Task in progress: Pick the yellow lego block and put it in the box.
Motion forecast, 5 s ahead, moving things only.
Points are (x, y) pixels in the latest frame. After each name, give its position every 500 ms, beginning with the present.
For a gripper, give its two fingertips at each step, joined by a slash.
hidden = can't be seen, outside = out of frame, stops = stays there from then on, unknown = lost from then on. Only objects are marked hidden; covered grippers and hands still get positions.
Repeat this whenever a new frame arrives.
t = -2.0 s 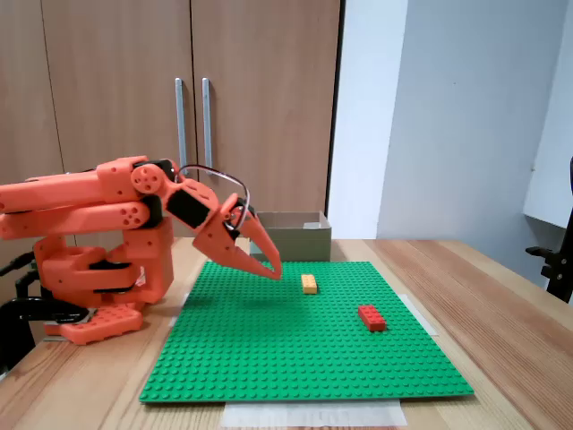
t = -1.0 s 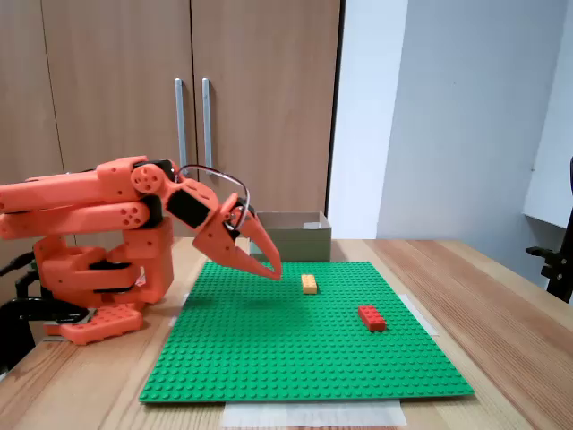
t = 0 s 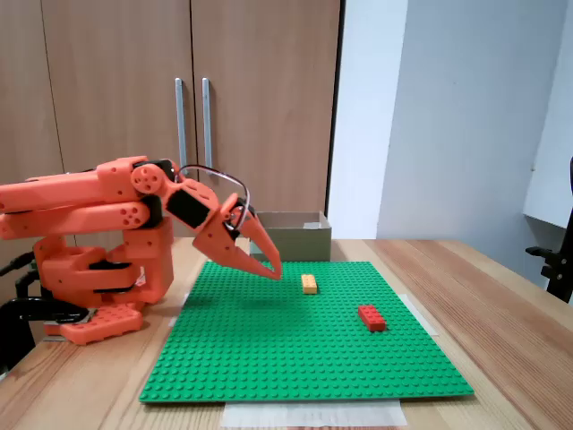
gripper: (274, 292)/(274, 292) (274, 292)/(274, 292) (274, 292)/(274, 292) (274, 292)/(274, 292) (274, 292)/(274, 292) (274, 292)/(274, 292) (274, 292)/(274, 292) (270, 295)/(270, 295) (271, 260)/(273, 259) (294, 243)/(326, 236) (290, 271)/(332, 272)

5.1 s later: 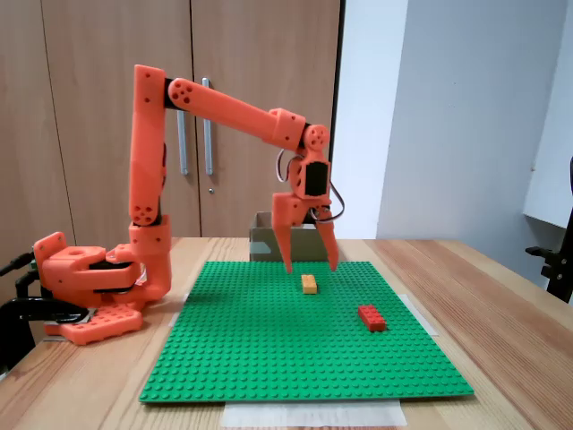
yellow lego block: (309, 284) (309, 284) (309, 284) (309, 284) (308, 284) (306, 260) (305, 221) (299, 192) (290, 196) (289, 214) hidden
gripper: (292, 275)/(334, 277) (299, 280)/(338, 279) (300, 287)/(338, 286) (300, 290)/(328, 290) (303, 290)/(317, 289) (300, 276)/(310, 275) (304, 233)/(314, 230) (293, 193)/(300, 189) (285, 196)/(290, 192) (286, 224)/(291, 221) (287, 243)/(292, 240)

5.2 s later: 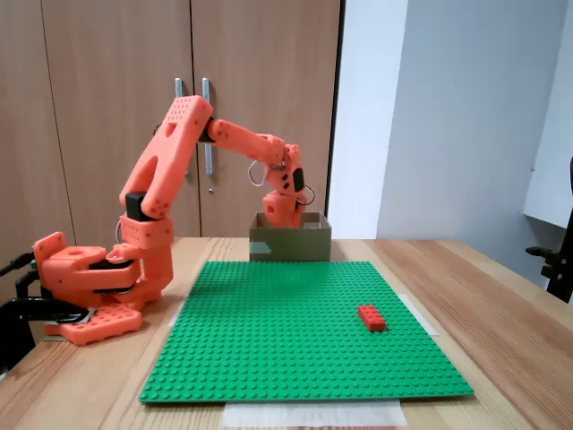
gripper: (287, 246)/(292, 243) (286, 247)/(295, 242) (293, 212)/(300, 206) (299, 183)/(304, 176) (300, 183)/(301, 182) (299, 235)/(299, 234) (284, 266)/(284, 266) (275, 292)/(275, 292) stops

